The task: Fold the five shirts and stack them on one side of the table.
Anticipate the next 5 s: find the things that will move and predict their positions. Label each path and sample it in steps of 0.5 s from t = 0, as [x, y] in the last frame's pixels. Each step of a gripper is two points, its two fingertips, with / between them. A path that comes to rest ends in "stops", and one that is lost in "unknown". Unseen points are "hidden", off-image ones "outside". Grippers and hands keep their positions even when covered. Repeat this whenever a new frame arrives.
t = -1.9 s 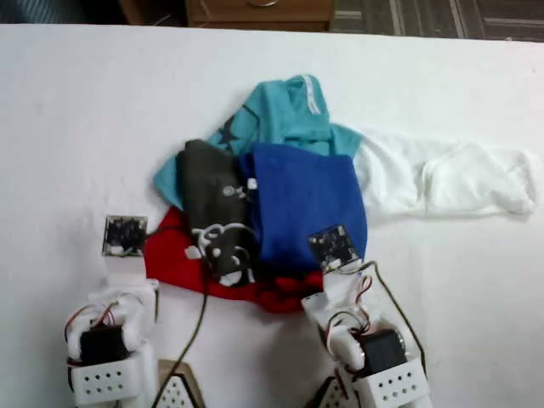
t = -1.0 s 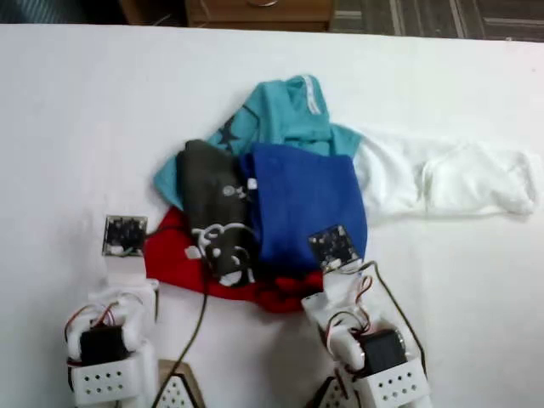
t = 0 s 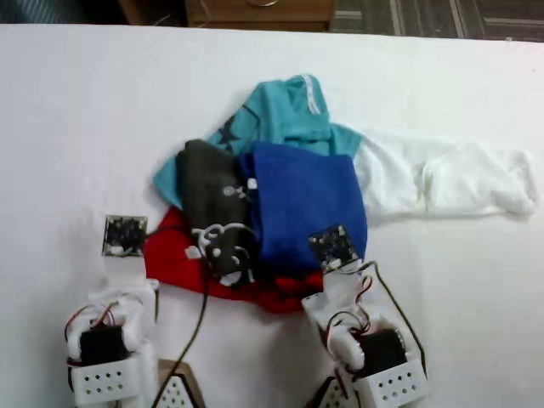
blue shirt: [307, 209] [307, 209] [307, 209] [307, 209] [307, 209] [307, 209] [316, 202] [326, 201] [327, 205] [326, 209] [326, 210]
dark grey printed shirt: [236, 212] [236, 212] [236, 212] [236, 212] [236, 212] [236, 212] [246, 218] [256, 225] stops
red shirt: [251, 252] [251, 252] [251, 252] [251, 252] [251, 252] [251, 252] [272, 253] [292, 257] [296, 261] [296, 265] [297, 266]
left gripper: [124, 308]/[133, 308] [124, 308]/[133, 308] [124, 308]/[133, 308] [124, 308]/[133, 308] [124, 308]/[133, 308] [124, 308]/[133, 308] [124, 308]/[133, 308] [130, 294]/[138, 295] [133, 271]/[141, 273] [131, 249]/[141, 250] [123, 227]/[141, 235]
right gripper: [333, 316]/[343, 313] [333, 316]/[343, 313] [333, 316]/[343, 313] [333, 316]/[343, 313] [333, 316]/[343, 313] [333, 316]/[343, 313] [375, 306]/[385, 306] [407, 300]/[418, 302] [415, 294]/[442, 292] [423, 282]/[478, 274] [448, 271]/[508, 266]

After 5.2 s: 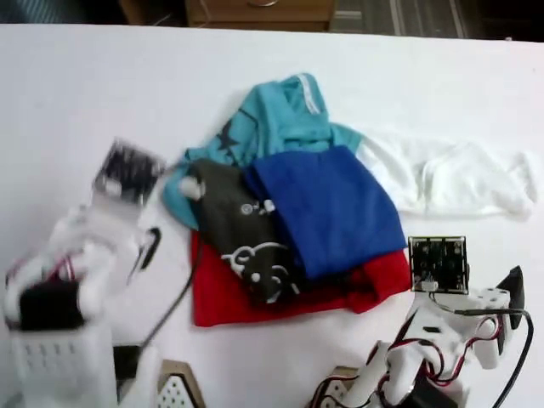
blue shirt: [326, 210] [326, 210] [326, 210] [326, 210] [326, 210] [326, 210] [324, 211] [272, 202] [99, 207] [65, 206] [119, 202]
dark grey printed shirt: [257, 229] [257, 229] [257, 229] [257, 229] [257, 229] [257, 229] [255, 227] [219, 216] [75, 230] [37, 236] [40, 236]
teal shirt: [265, 146] [265, 146] [265, 146] [265, 146] [265, 146] [265, 146] [265, 146] [257, 144] [199, 144] [185, 145] [180, 145]
red shirt: [297, 266] [297, 266] [297, 266] [297, 266] [297, 266] [297, 266] [295, 265] [281, 258] [274, 255] stops
left gripper: [117, 219]/[142, 230] [139, 198]/[184, 221] [155, 199]/[198, 221] [177, 204]/[216, 227] [196, 208]/[233, 232] [228, 205]/[263, 228] [241, 203]/[268, 222] [204, 189]/[217, 197] [39, 207]/[46, 201] [40, 199]/[47, 195] [142, 175]/[153, 177]
right gripper: [462, 268]/[518, 266] [459, 260]/[520, 262] [418, 250]/[480, 242] [401, 258]/[462, 247] [395, 266]/[455, 253] [397, 269]/[457, 256] [409, 268]/[469, 257] stops

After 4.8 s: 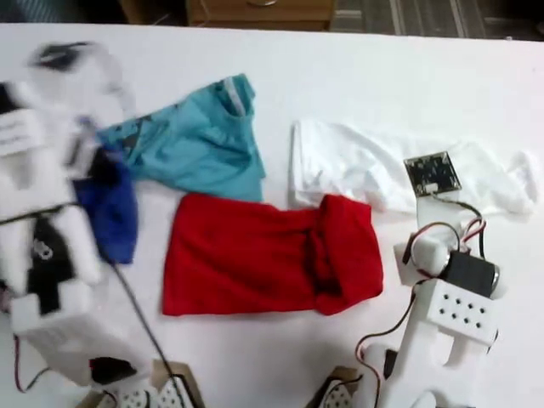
blue shirt: [83, 200] [173, 207] [134, 207] [86, 215] [16, 240] [22, 244] [17, 208] [24, 214] [22, 219] stops
dark grey printed shirt: [38, 236] [42, 236] [40, 239] [38, 243] [37, 249] [37, 249] [37, 249] [37, 249] [36, 253] stops
teal shirt: [184, 145] [174, 146] [134, 141] [85, 142] [16, 168] [14, 168] [13, 166] [12, 166] [12, 166] [12, 166] hidden
left gripper: [100, 176]/[112, 176] [204, 174]/[215, 178] [135, 167]/[145, 167] [80, 161]/[89, 159] outside outside outside [0, 221]/[7, 213] outside outside [78, 201]/[125, 204]
right gripper: [411, 268]/[472, 257] [411, 268]/[472, 257] [411, 268]/[472, 257] [411, 268]/[472, 257] [411, 270]/[471, 259] [407, 284]/[468, 273] [406, 287]/[467, 276] [410, 290]/[470, 280] stops

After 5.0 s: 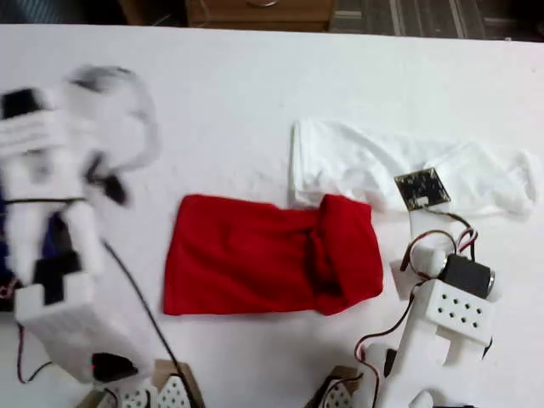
red shirt: [273, 255] [273, 256] [239, 248] [175, 236] [80, 229] [31, 238] stops
left gripper: [78, 201]/[125, 204] [151, 235]/[195, 248] [150, 234]/[179, 244] [110, 214]/[122, 215] outside outside outside [0, 173]/[19, 146] [57, 187]/[96, 178] [95, 209]/[145, 215] [96, 213]/[144, 221]
right gripper: [410, 293]/[469, 280] [410, 293]/[469, 280] [410, 293]/[469, 280] [410, 293]/[469, 280] [410, 293]/[469, 280] [410, 293]/[469, 280] [410, 293]/[469, 280] [430, 265]/[485, 255] [469, 225]/[518, 223] [490, 199]/[532, 202] [478, 200]/[505, 201]

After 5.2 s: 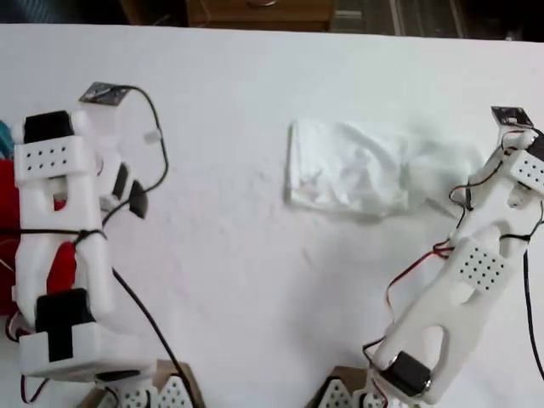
white shirt: [394, 173] [388, 191] [385, 203] [384, 212] [387, 214] [388, 215] [378, 212] [348, 204] [319, 196] [313, 194] [312, 193]
left gripper: [97, 210]/[144, 218] [146, 207]/[190, 224] [157, 205]/[200, 224] [183, 195]/[223, 215] [253, 163]/[286, 185] [286, 161]/[314, 183] [277, 171]/[301, 189] [241, 166]/[258, 177] [205, 161]/[216, 166] [194, 170]/[202, 175] [188, 183]/[196, 189]
right gripper: [469, 203]/[488, 203] [477, 229]/[486, 231] [466, 259]/[476, 258] [465, 282]/[476, 279] [495, 288]/[518, 286] [505, 295]/[540, 294] [500, 288]/[538, 287] [495, 277]/[535, 276] [491, 267]/[532, 266] [448, 245]/[489, 240] [395, 219]/[435, 211]

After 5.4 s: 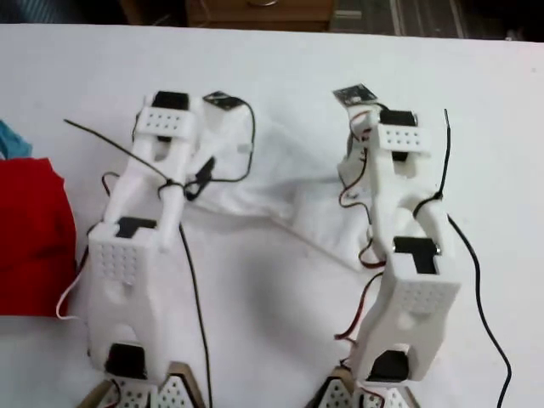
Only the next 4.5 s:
white shirt: [312, 192] [312, 192] [311, 196] [306, 204] [305, 212] [302, 215] stops
left gripper: [184, 194]/[191, 200] [184, 194]/[191, 200] [184, 194]/[191, 200] [184, 194]/[191, 200] [181, 190]/[203, 203] [159, 187]/[186, 199] [153, 188]/[177, 197] [163, 191]/[177, 198] [168, 193]/[177, 198] [168, 193]/[177, 198]
right gripper: [354, 198]/[393, 188] [355, 196]/[382, 189] [360, 207]/[371, 204] [337, 292]/[347, 287] [345, 281]/[361, 275] [358, 252]/[385, 244] [361, 235]/[393, 226] [355, 229]/[389, 220] [326, 224]/[360, 212] [316, 234]/[349, 221]

